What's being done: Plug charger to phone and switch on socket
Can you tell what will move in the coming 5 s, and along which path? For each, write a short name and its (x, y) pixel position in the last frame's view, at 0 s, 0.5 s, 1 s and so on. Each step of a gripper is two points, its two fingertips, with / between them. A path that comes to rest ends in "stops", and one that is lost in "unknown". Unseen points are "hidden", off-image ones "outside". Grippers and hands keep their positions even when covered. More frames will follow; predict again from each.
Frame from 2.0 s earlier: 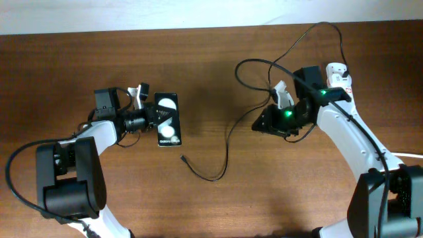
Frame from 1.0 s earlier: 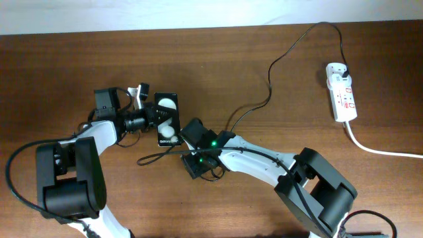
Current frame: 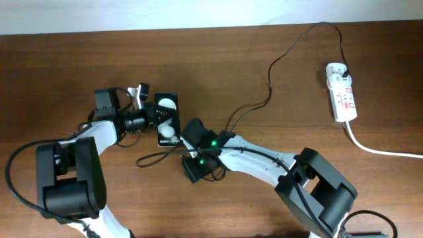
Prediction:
black charger cable: (266, 102) (268, 105) (268, 105) (268, 105) (268, 105) (272, 104) stops
robot's right gripper: (186, 176)/(201, 167) (214, 192)/(236, 184) (198, 190)/(221, 180) (197, 190)/(221, 180) (197, 190)/(221, 179) (198, 185)/(207, 180) (211, 167)/(211, 167) (209, 163)/(215, 161) (207, 165)/(216, 162) (211, 170)/(214, 169) (211, 168)/(211, 168)

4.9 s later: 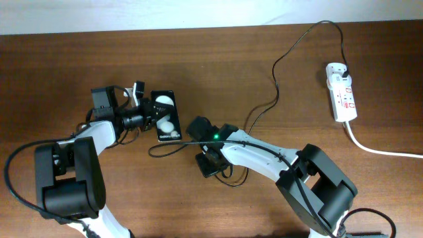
black Galaxy phone: (166, 116) (162, 117) (164, 115) (165, 115) (166, 115) (166, 115) (164, 113) (167, 111) (172, 110) (174, 111) (175, 111)
black charger cable: (276, 102) (268, 106) (263, 107) stops
robot's left gripper: (173, 109)/(173, 108) (168, 110)/(168, 110) (169, 109)/(169, 109) (173, 108)/(173, 108) (173, 108)/(173, 108) (173, 108)/(173, 107) (173, 107)/(173, 107) (168, 106)/(168, 106) (183, 104)/(183, 103) stops
robot's right gripper: (211, 168)/(211, 168) (186, 164)/(186, 164) (168, 160)/(168, 160) (168, 156)/(168, 156) (167, 158)/(167, 158) (166, 155)/(166, 155) (170, 151)/(170, 151) (178, 157)/(178, 157) (178, 153)/(178, 153) stops

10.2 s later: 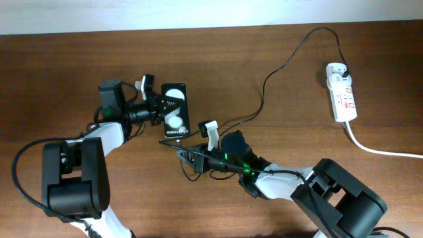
black Galaxy phone: (175, 110) (175, 110) (175, 110) (175, 110) (174, 109) (173, 104) (172, 104) (174, 107) (175, 109) (174, 113) (172, 122)
robot's left gripper: (183, 103)/(183, 103) (183, 103)/(183, 103) (183, 103)/(183, 103) (183, 103)/(183, 103) (183, 102)/(183, 102) (181, 98)/(181, 98) (181, 98)/(181, 97) (183, 100)/(183, 100) (183, 104)/(183, 104) (182, 105)/(182, 105) (174, 116)/(175, 116)
robot's right gripper: (178, 152)/(178, 152) (176, 155)/(176, 155) (176, 152)/(176, 152) (177, 150)/(177, 150) (178, 149)/(178, 149) (175, 145)/(175, 145) (175, 143)/(175, 143) (172, 138)/(187, 139) (192, 134)/(208, 140) (194, 135)/(212, 141) (194, 134)/(212, 141)

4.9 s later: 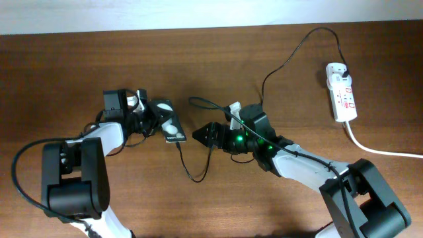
black Galaxy phone: (170, 121) (182, 128) (183, 129) (183, 130) (185, 130) (189, 130) stops
robot's left gripper: (173, 115)/(173, 114) (185, 122)/(187, 120) (182, 124)/(189, 119) (178, 123)/(195, 111) (177, 123)/(194, 111) (178, 123)/(192, 113) (162, 121)/(178, 106) (142, 123)/(156, 104) stops
robot's right gripper: (194, 134)/(212, 141) (194, 134)/(212, 141) (194, 134)/(212, 141) (194, 134)/(212, 140) (194, 134)/(212, 141) (194, 134)/(212, 140) (194, 134)/(212, 140) (194, 134)/(212, 140) (197, 131)/(215, 137) (222, 132)/(245, 139) (256, 102)/(292, 110)

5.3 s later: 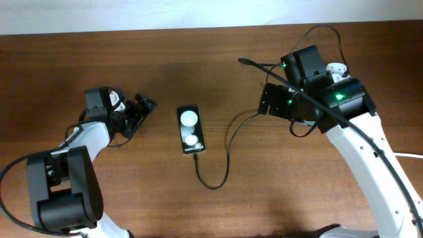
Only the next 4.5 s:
robot's right gripper: (264, 102)/(299, 111) (275, 101)/(309, 113) (289, 120)/(318, 133) (304, 102)/(332, 120) (350, 81)/(367, 108) (351, 89)/(364, 113) (352, 91)/(365, 116) (348, 90)/(363, 114) (345, 91)/(361, 114) (334, 94)/(356, 113)

